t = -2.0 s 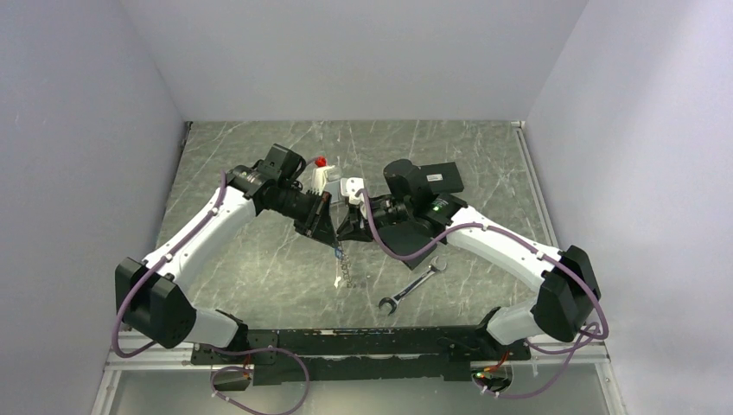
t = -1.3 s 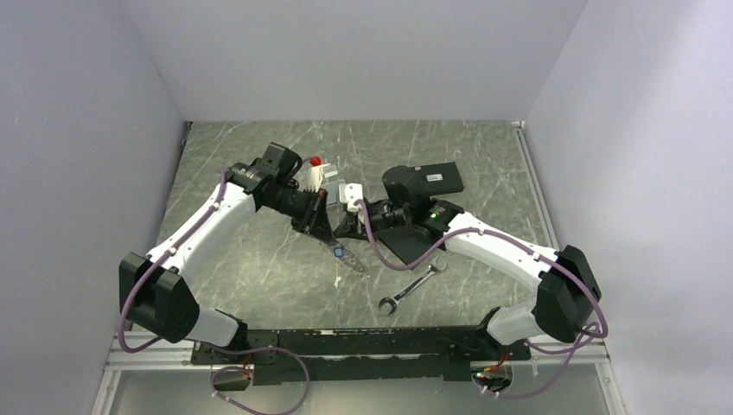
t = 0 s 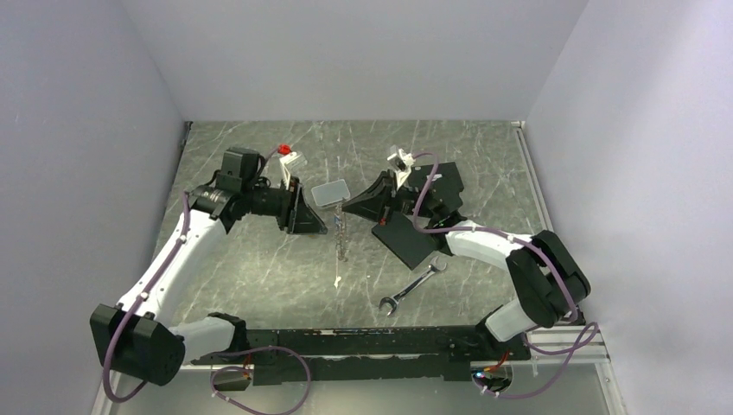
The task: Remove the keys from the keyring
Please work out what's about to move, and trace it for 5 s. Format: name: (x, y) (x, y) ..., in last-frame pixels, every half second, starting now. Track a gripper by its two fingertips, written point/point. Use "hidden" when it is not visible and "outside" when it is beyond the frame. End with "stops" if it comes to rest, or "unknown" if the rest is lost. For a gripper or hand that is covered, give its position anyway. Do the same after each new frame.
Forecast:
large metal keyring with small rings: (341, 235) (349, 241) (357, 244) (348, 253) (355, 246) (362, 252) (352, 260) (344, 265) (343, 266) (342, 258) (346, 257)
key with blue tag: (340, 225) (341, 233) (347, 239) (341, 240) (337, 242) (331, 241) (334, 237) (336, 236) (336, 240) stops
robot's left gripper: (324, 225)/(327, 230) (328, 227)/(330, 237) (342, 237)/(342, 247) (341, 240)/(342, 248) (338, 243)/(338, 243) (333, 241)/(333, 241) (331, 238)/(331, 238) (338, 236)/(338, 236) (338, 242)/(338, 242) stops
robot's right gripper: (342, 205)/(342, 205) (344, 212)/(344, 211) (343, 221)/(342, 221) (342, 224)/(342, 224) (342, 225)/(342, 225) (345, 232)/(345, 231) (346, 232)/(346, 232) (347, 235)/(346, 235) stops

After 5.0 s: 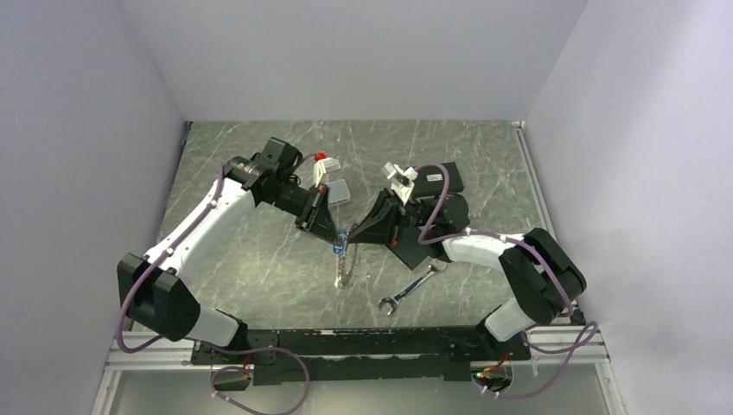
robot's right gripper: (347, 238)/(347, 238) (347, 237)/(347, 236) (348, 233)/(348, 233) (348, 230)/(348, 230) (348, 231)/(348, 230) (348, 231)/(348, 231) (347, 232)/(347, 231) (343, 217)/(341, 205) (350, 239)/(349, 228) (345, 236)/(345, 228) (339, 232)/(339, 228)

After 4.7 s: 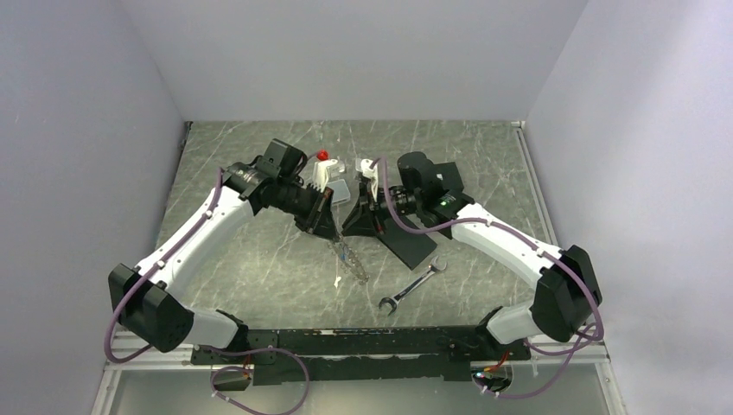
large metal keyring with small rings: (349, 259) (346, 254) (345, 251) (345, 247) (345, 243) (350, 234) (349, 239) (348, 239) (348, 238) (346, 246) (341, 250)
key with blue tag: (345, 253) (342, 249) (341, 245) (341, 241) (341, 236) (342, 225) (342, 224) (342, 226) (342, 226) (336, 234) (333, 241)
robot's left gripper: (339, 239)/(339, 239) (338, 237)/(338, 237) (336, 237)/(336, 237) (336, 233)/(336, 233) (337, 225)/(341, 228) (336, 215)/(340, 220) (336, 217)/(338, 222) (342, 210)/(342, 210) (342, 210)/(342, 210) (336, 224)/(336, 224) (335, 227)/(335, 227)
robot's right gripper: (342, 232)/(342, 227) (337, 233)/(338, 229) (335, 233)/(335, 229) (335, 229)/(336, 227) (339, 219)/(339, 219) (344, 210)/(345, 209) (346, 209)/(346, 209) (346, 210)/(346, 209) (344, 211)/(344, 206) (345, 212)/(346, 205) (343, 225)/(342, 217)

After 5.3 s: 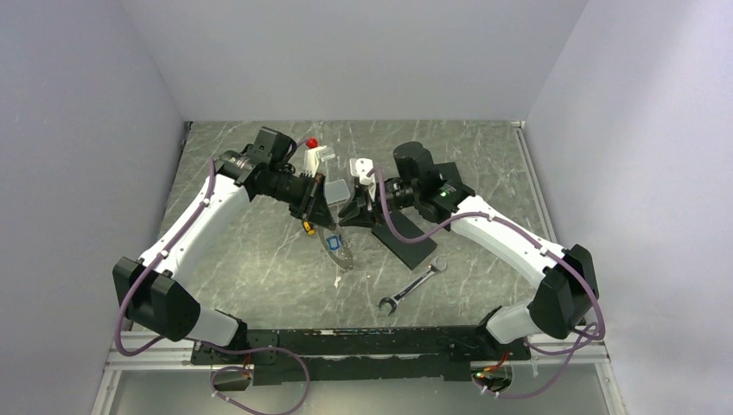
large metal keyring with small rings: (337, 246) (336, 243) (340, 244) (338, 241) (339, 239) (339, 237) (348, 239) stops
key with blue tag: (333, 242) (333, 241) (331, 240) (331, 235) (331, 229) (335, 221) (336, 227) (341, 230) stops
robot's left gripper: (335, 227)/(335, 227) (337, 227)/(337, 227) (337, 226)/(337, 226) (336, 219)/(338, 222) (335, 213)/(337, 218) (333, 210)/(334, 211) (336, 215)/(336, 216) (343, 236)/(343, 236) (335, 219)/(335, 221) (343, 225)/(343, 225) (335, 227)/(335, 229)

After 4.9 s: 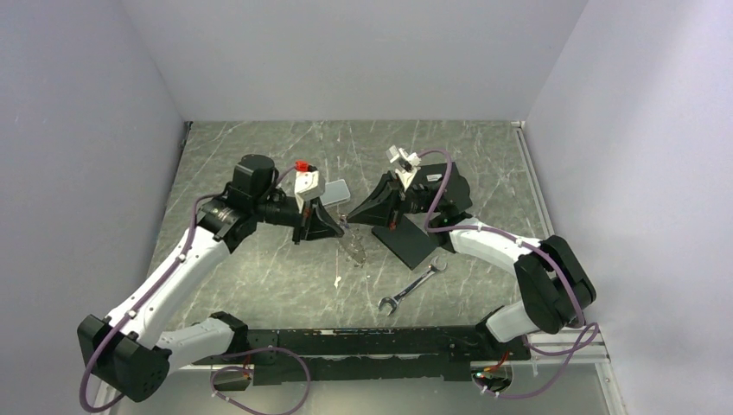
large metal keyring with small rings: (352, 243) (354, 242) (351, 246) (346, 247) (348, 244) (347, 243) (347, 242) (353, 243) (351, 238) (343, 246) (337, 249)
robot's left gripper: (342, 232)/(342, 232) (336, 218)/(336, 220) (342, 223)/(342, 225) (343, 223)/(343, 223) (341, 218)/(342, 228) (341, 215)/(342, 219) (340, 204)/(341, 210) (344, 215)/(345, 220) (344, 217)/(344, 217) (338, 217)/(338, 217) (335, 225)/(335, 225)
robot's right gripper: (346, 217)/(346, 217) (347, 217)/(347, 217) (346, 217)/(346, 217) (345, 218)/(345, 218) (348, 215)/(348, 215) (349, 214)/(349, 214) (349, 214)/(349, 214) (349, 215)/(349, 215) (349, 215)/(349, 215) (347, 211)/(346, 200) (341, 225)/(340, 212)

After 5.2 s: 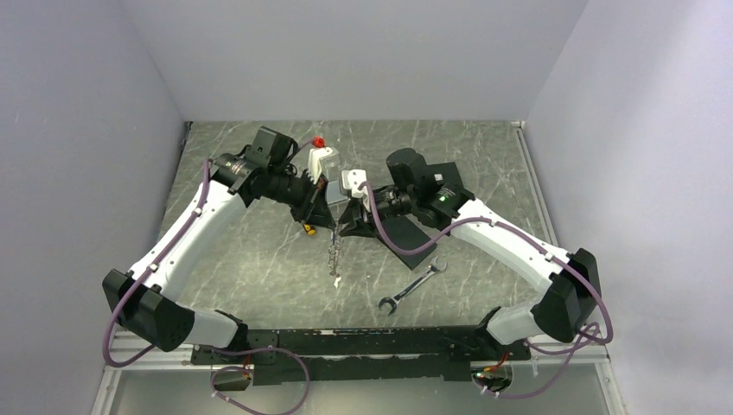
large metal keyring with small rings: (334, 250) (342, 249) (344, 242) (348, 242) (344, 246) (338, 244) (339, 236) (338, 240) (336, 244) (339, 245) (359, 241)
key with blue tag: (336, 238) (337, 238) (333, 237) (332, 232) (334, 227) (337, 225) (337, 219) (335, 224) (333, 228) (334, 232) (344, 235)
robot's right gripper: (340, 233)/(339, 222) (339, 227)/(338, 222) (339, 225)/(339, 224) (339, 220)/(339, 220) (340, 218)/(340, 218) (341, 215)/(341, 215) (343, 211)/(343, 211) (342, 218)/(342, 217) stops

